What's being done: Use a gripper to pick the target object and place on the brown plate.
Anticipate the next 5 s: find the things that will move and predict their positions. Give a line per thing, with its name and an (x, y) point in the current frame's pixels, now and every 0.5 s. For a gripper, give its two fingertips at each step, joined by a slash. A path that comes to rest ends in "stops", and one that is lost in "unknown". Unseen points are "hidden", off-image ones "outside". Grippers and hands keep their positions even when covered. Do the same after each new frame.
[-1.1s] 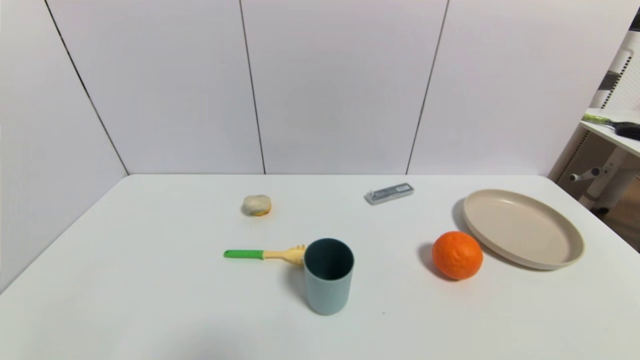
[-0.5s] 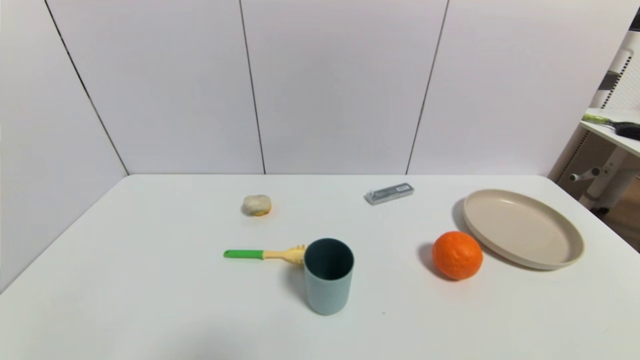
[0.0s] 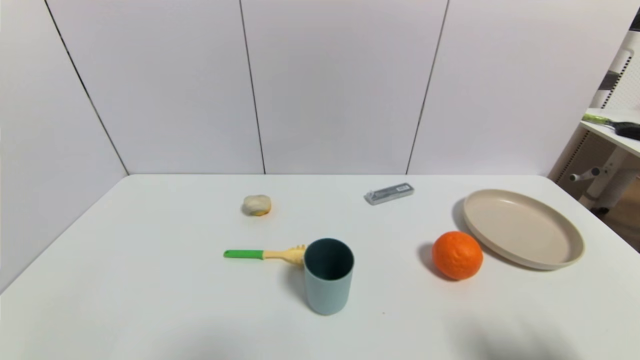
blue-gray cup: (328, 275) (328, 275) (328, 275) (328, 275) (328, 275) (328, 275) (329, 275) (331, 269) (402, 199) (503, 188) (525, 198)
black gripper: outside (503, 256)/(539, 204) (396, 276)/(423, 208) (344, 285)/(369, 216) (315, 289)/(340, 227) (310, 290)/(334, 238) (308, 292)/(332, 249) (311, 285)/(333, 248) (378, 206)/(399, 183) (478, 188)/(495, 172) (500, 195)/(517, 179)

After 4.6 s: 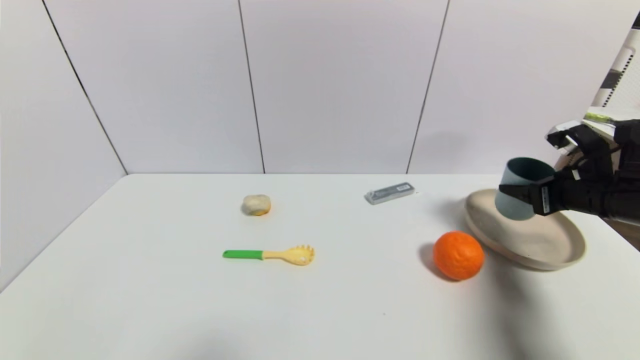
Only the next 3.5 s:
blue-gray cup: (523, 188) (525, 200) (527, 209) stops
black gripper: (498, 187)/(514, 172) (501, 197)/(517, 181) (512, 195)/(539, 178) (535, 171)/(586, 154) outside outside outside outside

